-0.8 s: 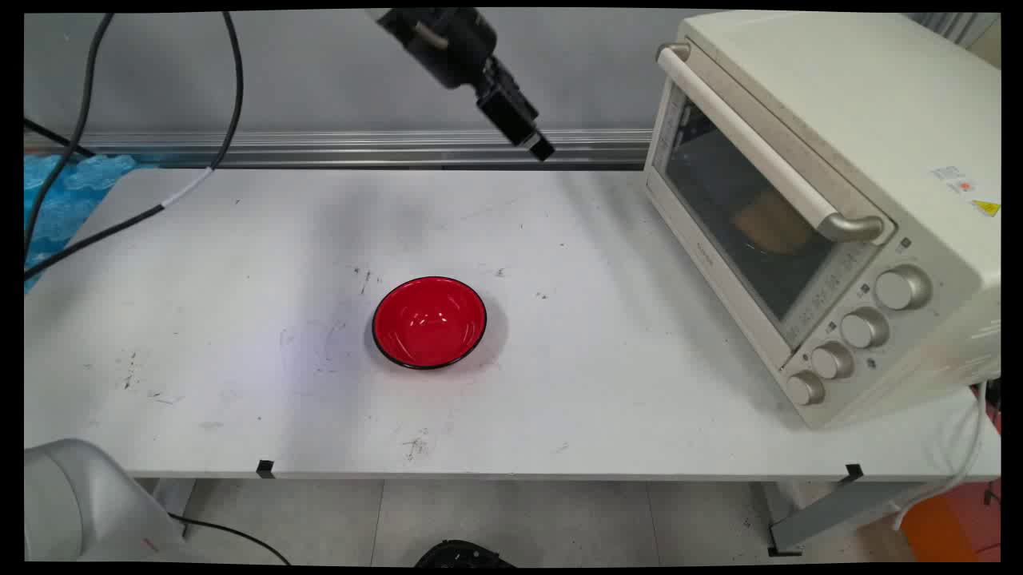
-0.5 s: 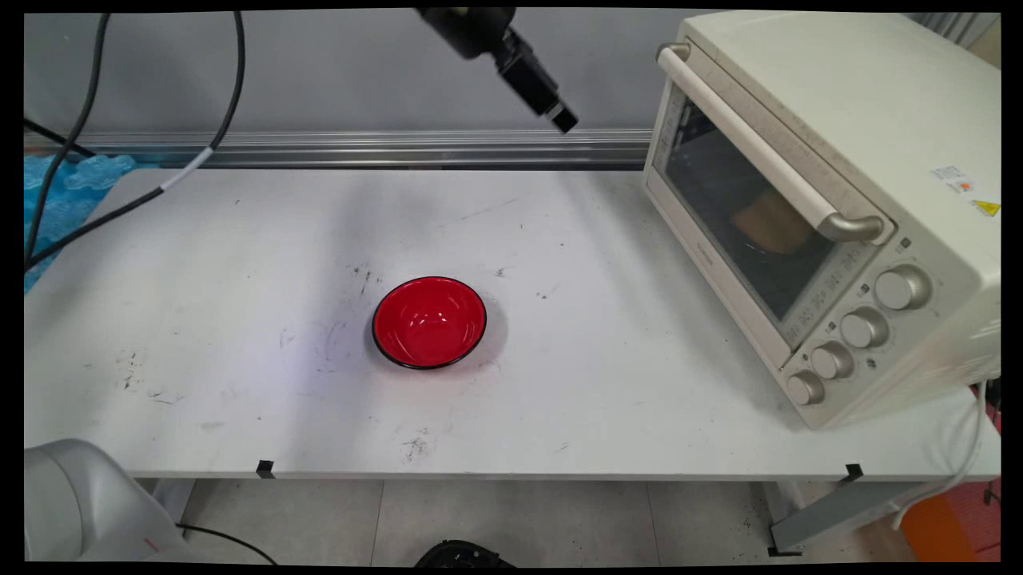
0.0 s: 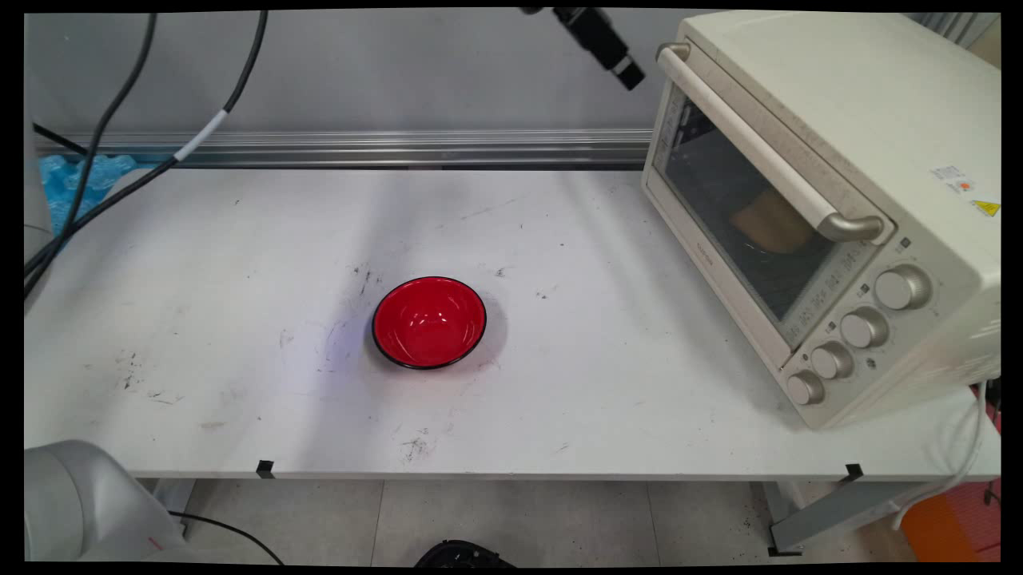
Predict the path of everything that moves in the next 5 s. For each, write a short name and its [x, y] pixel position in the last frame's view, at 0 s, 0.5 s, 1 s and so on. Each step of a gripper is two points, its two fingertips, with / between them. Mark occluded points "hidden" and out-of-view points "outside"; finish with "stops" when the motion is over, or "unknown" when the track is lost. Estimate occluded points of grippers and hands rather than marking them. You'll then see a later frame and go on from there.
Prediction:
glass toaster oven door: [748, 195] [748, 195] [748, 195] [748, 195] [741, 197] [732, 201] [722, 205] [708, 213] [693, 223] [679, 233] [669, 241]
black robot gripper: [636, 83]/[631, 78] [698, 76]/[693, 71] [739, 78]/[732, 73] [743, 89]/[737, 83] [730, 105]/[724, 98] [712, 123]/[706, 115] [694, 141]/[689, 133] [671, 164]/[667, 156] [653, 192]/[648, 184] [636, 217]/[631, 209] [622, 234]/[617, 226]

